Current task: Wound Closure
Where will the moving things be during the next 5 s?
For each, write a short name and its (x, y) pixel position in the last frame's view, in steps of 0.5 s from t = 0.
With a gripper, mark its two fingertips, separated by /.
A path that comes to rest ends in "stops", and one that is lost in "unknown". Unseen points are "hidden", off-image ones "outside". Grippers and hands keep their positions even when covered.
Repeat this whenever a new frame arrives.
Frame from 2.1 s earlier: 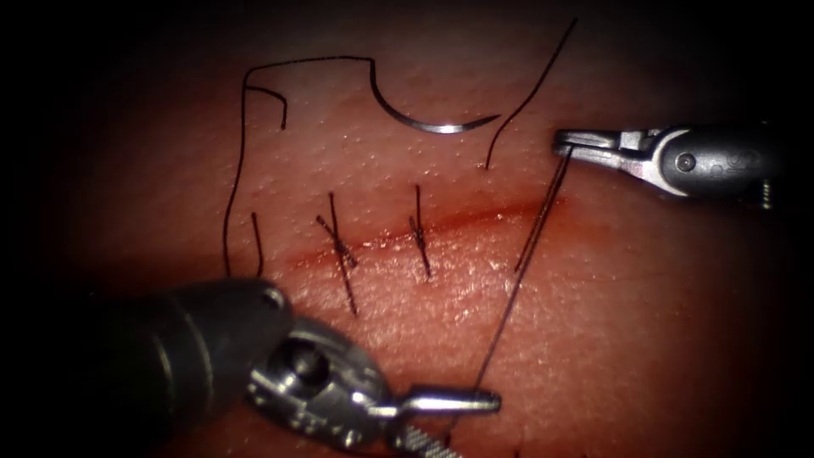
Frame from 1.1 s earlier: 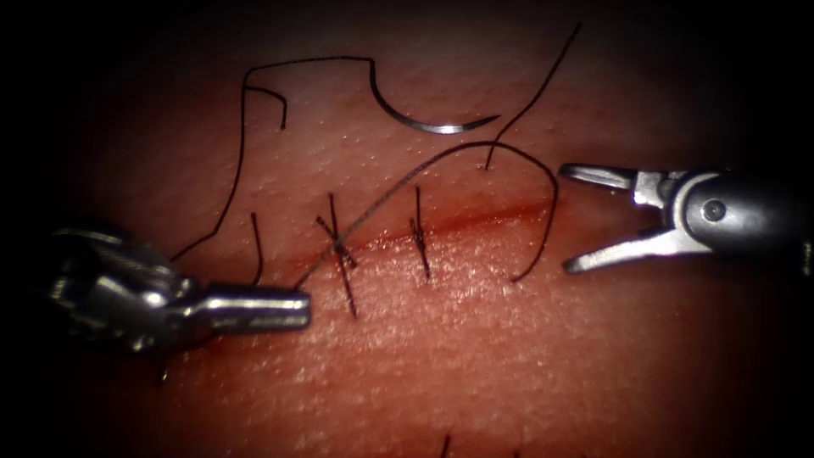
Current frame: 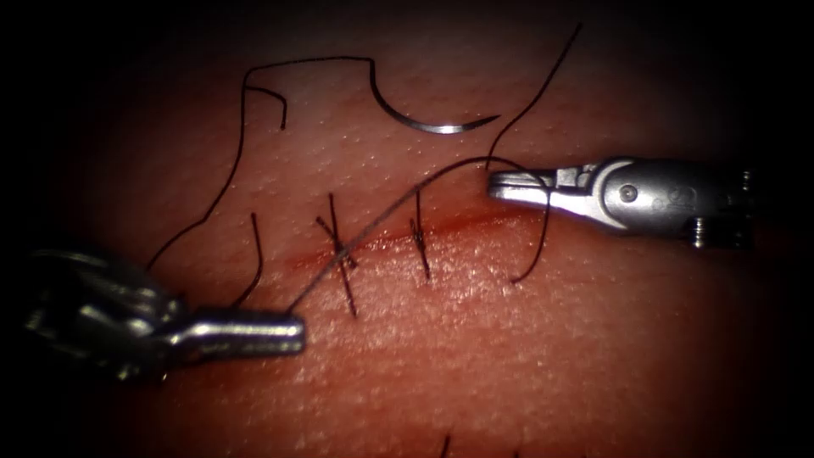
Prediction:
black suture thread: (356, 191) (369, 178) (373, 200) (384, 219) (376, 211) (369, 188) (365, 193) (371, 201) (390, 204) (397, 191) (405, 178)
left gripper: (304, 327)/(304, 345) (355, 230)/(355, 247) (435, 256)/(434, 265) (483, 323)/(482, 336) (467, 285)/(466, 300) (471, 201)/(471, 216) (460, 212)/(459, 223) (467, 250)/(466, 260) (501, 259)/(500, 269) (520, 223)/(519, 235) (538, 188)/(538, 200)
right gripper: (490, 179)/(490, 192) (432, 215)/(434, 229) (411, 221)/(411, 238) (453, 145)/(444, 233) (443, 176)/(436, 260) (419, 251)/(432, 305) (421, 231)/(444, 294) (436, 196)/(454, 272) (471, 184)/(468, 239) (498, 145)/(488, 191) (525, 106)/(509, 143)

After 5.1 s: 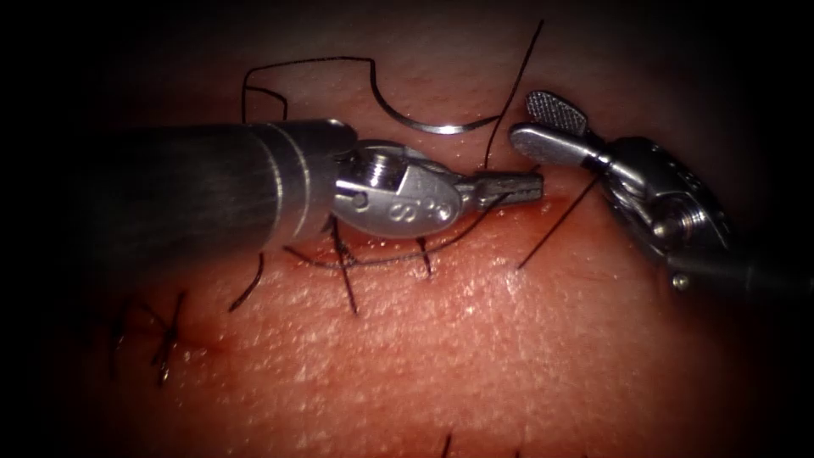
black suture thread: (407, 176) (400, 167) (391, 161) (389, 161) (392, 172) (382, 158) (375, 143) (378, 128) (381, 124) (384, 119) (384, 116)
left gripper: (542, 181)/(542, 193) (544, 163)/(544, 176) (541, 150)/(541, 162) (533, 152)/(532, 165) (511, 174)/(510, 188) (491, 117)/(490, 131) (471, 61)/(471, 73) (457, 10)/(457, 12) outside outside outside
right gripper: (530, 98)/(513, 134) (523, 87)/(506, 116) (512, 74)/(494, 98) (502, 63)/(488, 82) (515, 75)/(511, 81) (510, 144)/(503, 151) (511, 216)/(501, 224) (537, 297)/(527, 304) (527, 325)/(517, 335) (510, 314)/(503, 325) (509, 318)/(505, 329)

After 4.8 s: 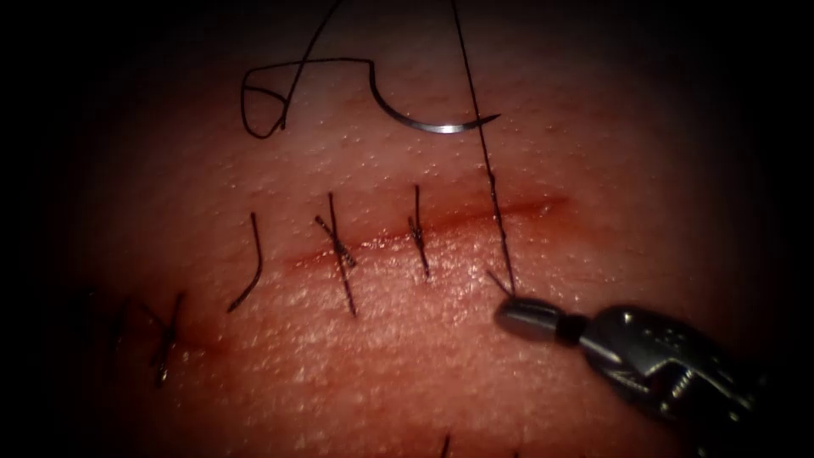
black suture thread: (384, 113) (384, 121) (378, 148) (368, 177) (366, 195) (373, 208) (379, 223) (375, 226) (383, 234) (385, 237) (387, 240)
left gripper: outside outside (446, 38)/(446, 51) (442, 117)/(442, 133) (479, 211)/(478, 230) (518, 258)/(517, 276) (538, 290)/(537, 305) (510, 258)/(507, 270) (508, 247)/(505, 258) stops
right gripper: (500, 305)/(496, 317) (521, 336)/(518, 347) (518, 361)/(521, 424) (544, 320)/(551, 411) (506, 232)/(509, 278) (446, 188)/(447, 201) (408, 176)/(412, 191) (446, 207)/(454, 224) (526, 288)/(536, 298) (535, 319)/(566, 340) (528, 338)/(583, 373)

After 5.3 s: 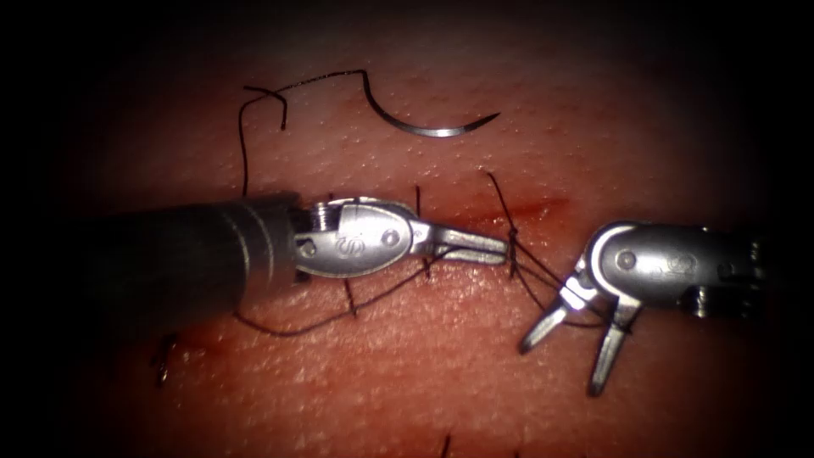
black suture thread: (388, 242) (387, 247) (385, 251) (384, 250) (378, 249) (371, 248) (379, 258) (384, 263) (384, 266) (377, 262) (367, 258)
left gripper: (507, 248)/(505, 260) (505, 271)/(501, 283) (502, 290)/(499, 302) (505, 303)/(501, 315) (520, 369)/(516, 381) (534, 435)/(530, 447) (544, 456)/(541, 456) outside outside outside (543, 408)/(534, 430)
right gripper: (523, 350)/(594, 393) (534, 323)/(603, 363) (545, 301)/(607, 337) (549, 288)/(587, 316) (530, 231)/(554, 250) (511, 174)/(520, 183) (496, 136)/(504, 145) (492, 101)/(496, 111) (488, 101)/(492, 111) (493, 94)/(508, 157) (549, 97)/(568, 190)

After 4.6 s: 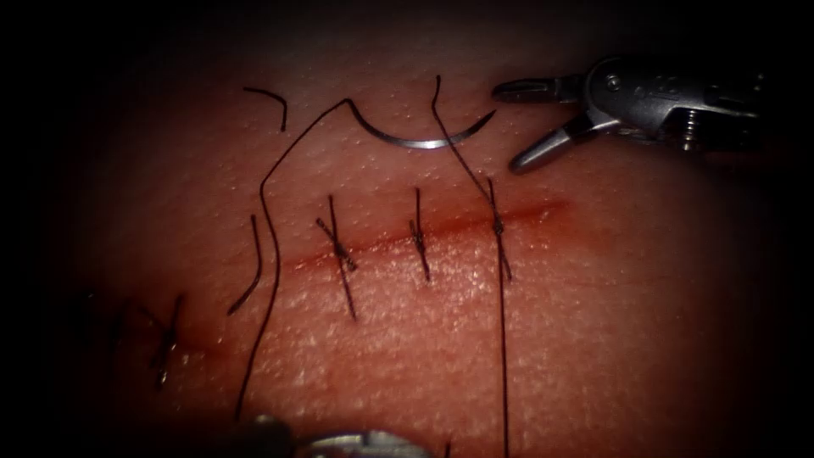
curved suture needle: (413, 139) (413, 139) (413, 139) (413, 139) (413, 139) (413, 139) (413, 139) (413, 139) (413, 139) (414, 124) (417, 75)
black suture thread: (375, 261) (365, 257) (354, 197) (345, 181) (351, 191) (352, 209) (352, 210) (349, 208) (346, 208) (350, 202) (360, 165)
left gripper: outside (543, 408)/(534, 430) (493, 201)/(486, 221) (459, 140)/(453, 156) (448, 168)/(444, 181) (482, 209)/(478, 221) (489, 213)/(486, 225) (483, 207)/(480, 219) (475, 206)/(472, 218) (476, 209)/(473, 222) (471, 217)/(469, 229)
right gripper: (495, 92)/(513, 168) (562, 98)/(581, 196) (435, 174)/(438, 190) (392, 225)/(395, 240) (430, 197)/(428, 209) (470, 137)/(441, 177) (467, 109)/(426, 150) (452, 94)/(411, 123) (444, 94)/(391, 130) (433, 104)/(390, 131) (418, 92)/(410, 101)

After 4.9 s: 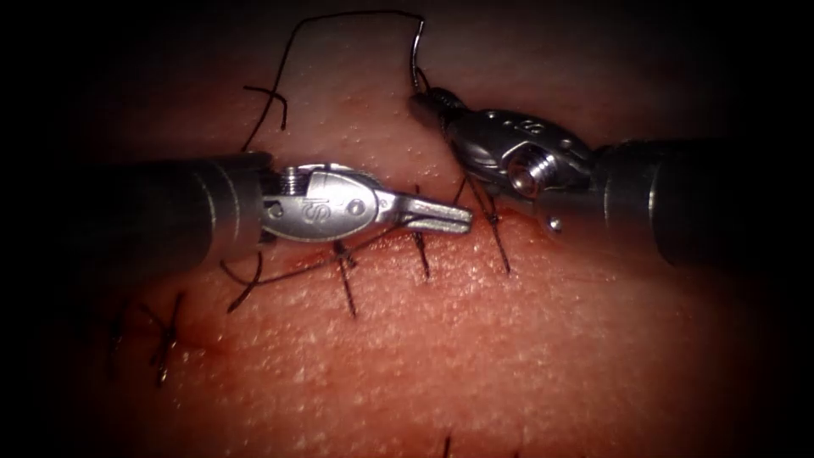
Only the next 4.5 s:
curved suture needle: (417, 66) (418, 113) (418, 150) stops
black suture thread: (361, 163) (357, 173) (353, 183) (349, 180) (356, 141) (367, 133) (377, 128) (378, 138) (379, 148) (371, 157)
left gripper: (472, 216)/(469, 229) (470, 218)/(467, 230) (464, 218)/(461, 230) (445, 192)/(443, 204) (436, 64)/(435, 76) (442, 30)/(441, 42) (447, 6)/(447, 18) (450, 18)/(450, 32) (453, 29)/(453, 46) (458, 61)/(458, 80)
right gripper: (418, 92)/(411, 100) (414, 94)/(406, 104) (413, 100)/(404, 110) (435, 123)/(427, 133) (493, 188)/(486, 198) (503, 226)/(495, 237) (519, 251)/(508, 269) (560, 224)/(534, 275) (600, 196)/(561, 280) (552, 159)/(514, 236)

